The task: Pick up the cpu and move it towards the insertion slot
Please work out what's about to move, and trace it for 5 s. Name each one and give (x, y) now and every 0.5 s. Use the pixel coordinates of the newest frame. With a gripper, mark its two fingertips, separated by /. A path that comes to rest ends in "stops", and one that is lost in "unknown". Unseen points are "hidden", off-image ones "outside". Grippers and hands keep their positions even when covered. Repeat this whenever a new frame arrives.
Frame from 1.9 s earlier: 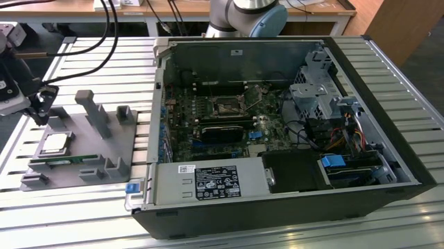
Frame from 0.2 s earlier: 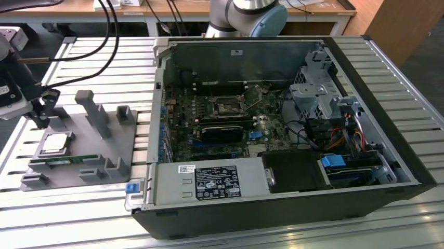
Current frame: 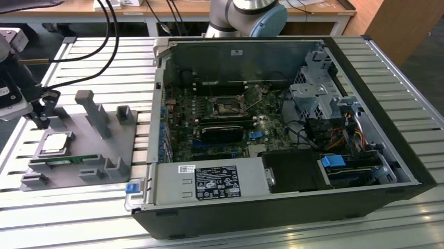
gripper: (44, 125)/(44, 125) (46, 127)/(45, 127) (51, 129)/(41, 129) (57, 131)/(37, 132) (61, 133)/(37, 134) (63, 135)/(39, 137) (64, 137)/(40, 139) (66, 137)/(39, 139) (67, 139)/(40, 141) stops

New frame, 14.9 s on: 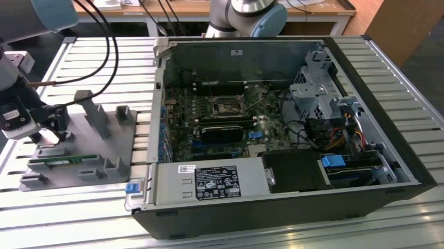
square silver CPU: (49, 137) (49, 137) (48, 137) (47, 136) (47, 135) (46, 135) (45, 134) (44, 133) (44, 133) stops

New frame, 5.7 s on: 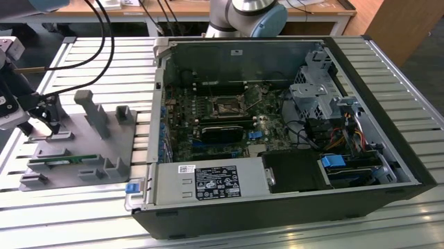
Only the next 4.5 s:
square silver CPU: (40, 129) (39, 128) (38, 127) (36, 125) (35, 124) (32, 121) (31, 120) (29, 118) (27, 116) (24, 114)
gripper: (55, 130)/(32, 132) (53, 129)/(30, 130) (51, 126)/(28, 128) (50, 125)/(27, 126) (49, 124)/(25, 125) (47, 122)/(23, 123) (46, 120)/(22, 122) (44, 118)/(20, 120) (42, 116)/(17, 117) (41, 114)/(15, 115)

